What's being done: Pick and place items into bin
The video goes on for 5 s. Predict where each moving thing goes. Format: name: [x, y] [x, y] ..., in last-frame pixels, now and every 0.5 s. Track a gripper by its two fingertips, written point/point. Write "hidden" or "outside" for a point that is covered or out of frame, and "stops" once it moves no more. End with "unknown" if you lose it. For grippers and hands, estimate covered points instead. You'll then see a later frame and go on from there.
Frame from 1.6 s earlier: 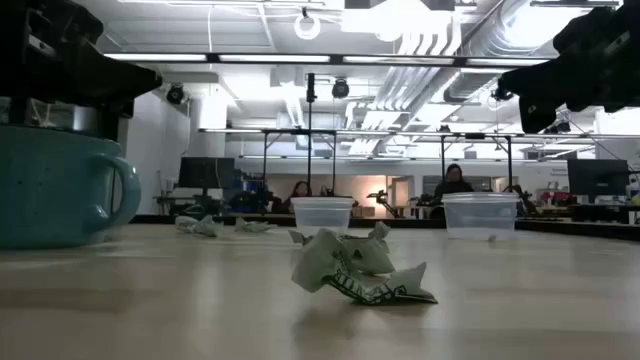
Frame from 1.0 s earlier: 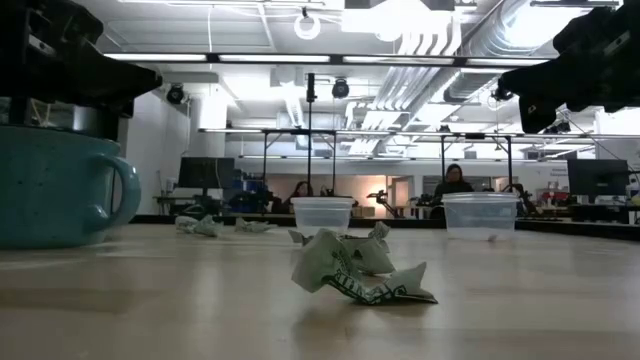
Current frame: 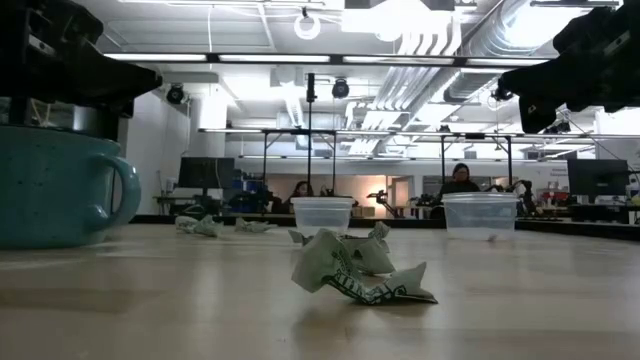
robot's left gripper: [161, 82]/[153, 76] [161, 82]/[153, 76] [161, 82]/[153, 76] [161, 82]/[153, 76] [161, 80]/[153, 74] [161, 82]/[153, 75] [162, 71]/[154, 63] [166, 78]/[160, 70] [167, 78]/[161, 71] [168, 81]/[163, 74] [168, 87]/[164, 80]
robot's right gripper: [502, 79]/[501, 81] [502, 79]/[501, 81] [502, 79]/[501, 81] [502, 79]/[501, 81] [501, 81]/[499, 82] [495, 87]/[494, 89] [483, 61]/[474, 78] [453, 66]/[428, 81] [410, 135]/[386, 137] [385, 217]/[362, 208] [383, 251]/[363, 241]

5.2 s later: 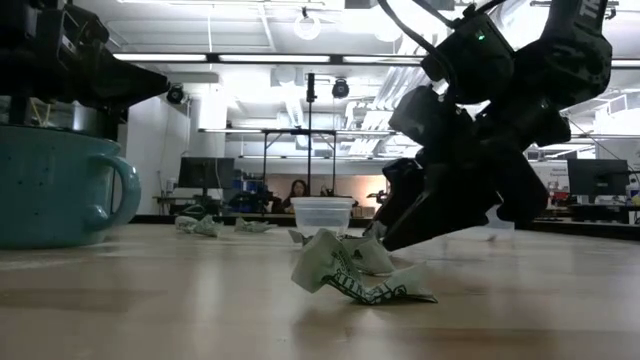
small crumpled banknote: [374, 236] [368, 236] [364, 236] [364, 236] [364, 236] [364, 237] [364, 237] [362, 237] [398, 184] [462, 166] [475, 191]
robot's right gripper: [381, 248]/[363, 240] [376, 240]/[365, 238] [373, 233]/[364, 239] [358, 214]/[352, 224] [358, 218]/[352, 226] [359, 222]/[354, 227] [355, 235]/[353, 240] [354, 241]/[352, 245] [373, 171]/[373, 171] [461, 157]/[461, 157] [465, 169]/[465, 168]

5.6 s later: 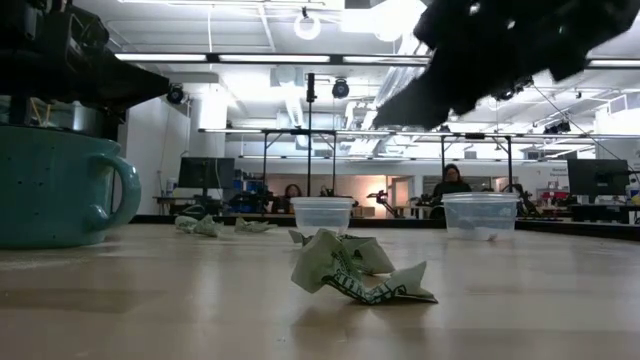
small crumpled banknote: [309, 240] [309, 240] [307, 240] [298, 241] [363, 236] [429, 231] [468, 228] stops
robot's right gripper: [375, 116]/[368, 124] [316, 205]/[309, 204] [309, 252]/[306, 242] [306, 247]/[306, 246] [376, 185]/[376, 185] [473, 170]/[473, 170] [473, 171]/[475, 165] [380, 91]/[362, 107] [369, 211]/[346, 212] [366, 214]/[359, 227] [360, 256]/[359, 256]

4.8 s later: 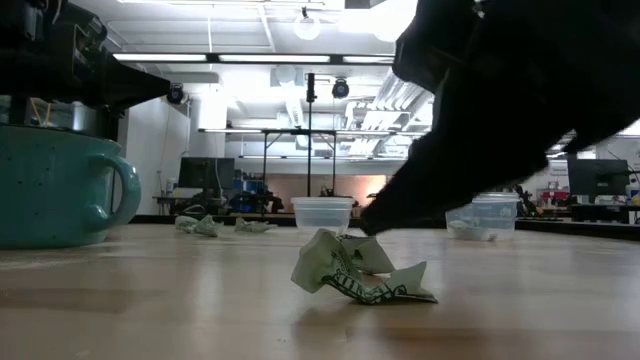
folded crumpled banknote: [362, 255] [357, 254] [349, 234] [406, 161] [465, 164] [475, 174] [475, 185] [470, 229] [470, 229] hidden hidden
robot's right gripper: [364, 222]/[361, 230] [349, 273]/[351, 269] [338, 257]/[338, 258] [417, 154]/[418, 154] [475, 168]/[475, 168] [480, 177]/[480, 177] [480, 179]/[481, 177] [467, 179]/[473, 175] [376, 16]/[362, 57] [392, 192]/[349, 192] [406, 295]/[368, 273]

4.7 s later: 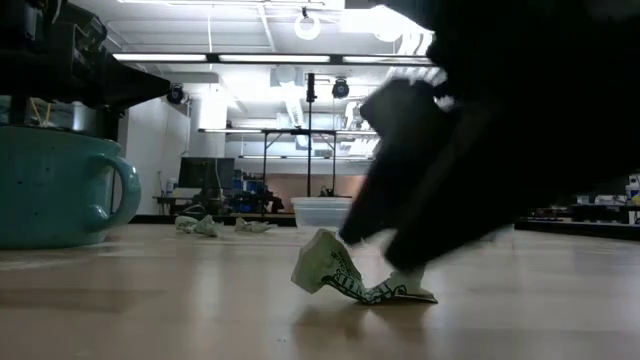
twisted dollar bill: [358, 273] [358, 273] [382, 269] [422, 210] [461, 152] [461, 158] [474, 216] [477, 228] stops
robot's left gripper: [170, 90]/[168, 85] [170, 90]/[168, 85] [170, 90]/[168, 85] [170, 90]/[168, 85] [170, 90]/[168, 85] [170, 89]/[168, 86] [170, 89]/[168, 85] [170, 89]/[168, 85] [170, 89]/[168, 85] [172, 69]/[168, 60] [226, 82]/[224, 70]
robot's right gripper: [395, 253]/[348, 235] [403, 295]/[374, 279] [412, 281]/[409, 279] [447, 133]/[448, 133] [472, 148]/[472, 148] [473, 155]/[473, 155] [485, 154]/[485, 154] [391, 112]/[390, 115] [479, 81]/[477, 82] [492, 78]/[491, 79] [491, 83]/[490, 84]

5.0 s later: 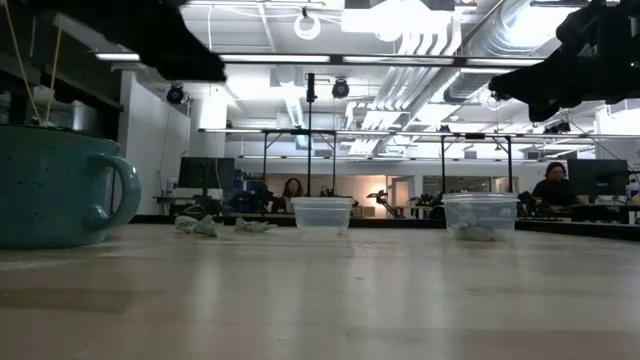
crumpled green banknote: [206, 227] [206, 227] [206, 227] [206, 227] [221, 220] [284, 190] [299, 202] [313, 215] [322, 223] stops
robot's left gripper: [226, 82]/[224, 70] [204, 155]/[201, 162] [230, 178]/[221, 179] [220, 223]/[204, 231] [212, 237]/[204, 240] [308, 164]/[307, 166] [325, 168]/[325, 169] [295, 173]/[295, 178] [190, 195]/[187, 201] [190, 218]/[183, 225] [188, 224]/[184, 227]
robot's right gripper: [491, 83]/[490, 84] [492, 94]/[490, 95] [492, 102]/[491, 103] [493, 106]/[492, 107] [493, 106]/[492, 107] [493, 107]/[492, 108] [493, 108]/[492, 109] stops

